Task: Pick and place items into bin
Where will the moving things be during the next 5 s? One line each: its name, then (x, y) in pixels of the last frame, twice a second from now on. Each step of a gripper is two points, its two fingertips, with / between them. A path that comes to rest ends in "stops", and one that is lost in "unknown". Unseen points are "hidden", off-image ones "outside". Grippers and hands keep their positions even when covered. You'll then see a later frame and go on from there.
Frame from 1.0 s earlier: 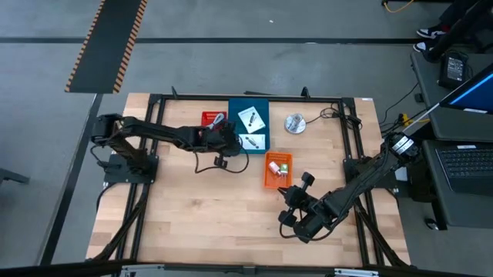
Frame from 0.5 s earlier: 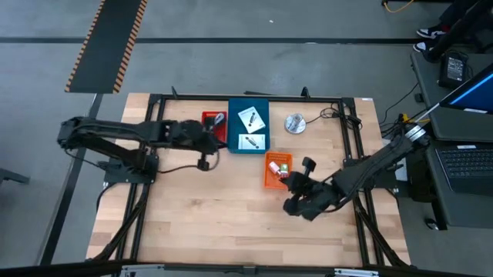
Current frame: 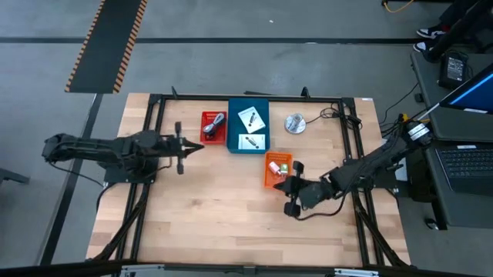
robot's left gripper: (205, 147)/(205, 147) (195, 145)/(195, 145) stops
robot's right gripper: (275, 186)/(275, 186) (275, 168)/(275, 168) (292, 154)/(292, 154) (303, 155)/(303, 155) (312, 160)/(312, 160) (310, 167)/(310, 167) stops

